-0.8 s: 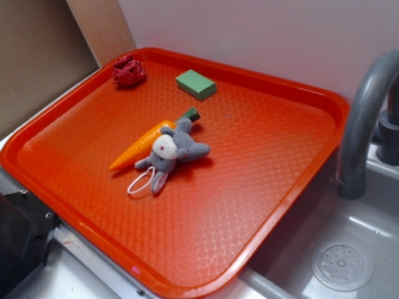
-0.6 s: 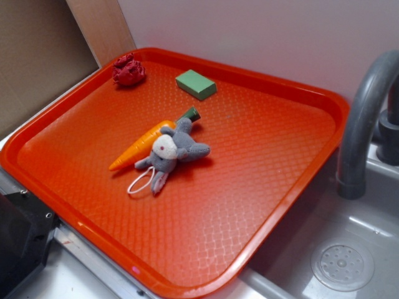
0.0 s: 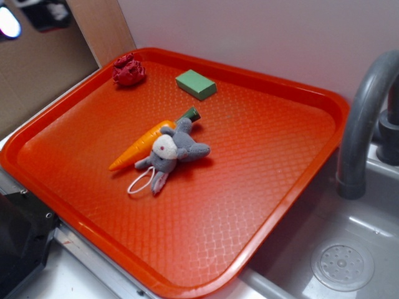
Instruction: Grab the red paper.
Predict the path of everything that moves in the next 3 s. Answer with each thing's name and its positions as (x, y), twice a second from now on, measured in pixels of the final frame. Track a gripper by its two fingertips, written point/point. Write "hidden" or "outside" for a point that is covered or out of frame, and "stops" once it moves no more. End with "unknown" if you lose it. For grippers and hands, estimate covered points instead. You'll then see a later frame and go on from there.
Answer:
crumpled red paper: (128, 70) (128, 70) (128, 70) (128, 70) (129, 70) (128, 73) (114, 54)
robot's right gripper: (13, 35)/(51, 28) (76, 62)/(115, 43) (99, 67)/(134, 50) (107, 72)/(142, 57) (117, 78)/(151, 65) (116, 79)/(145, 69) (104, 55)/(136, 46)

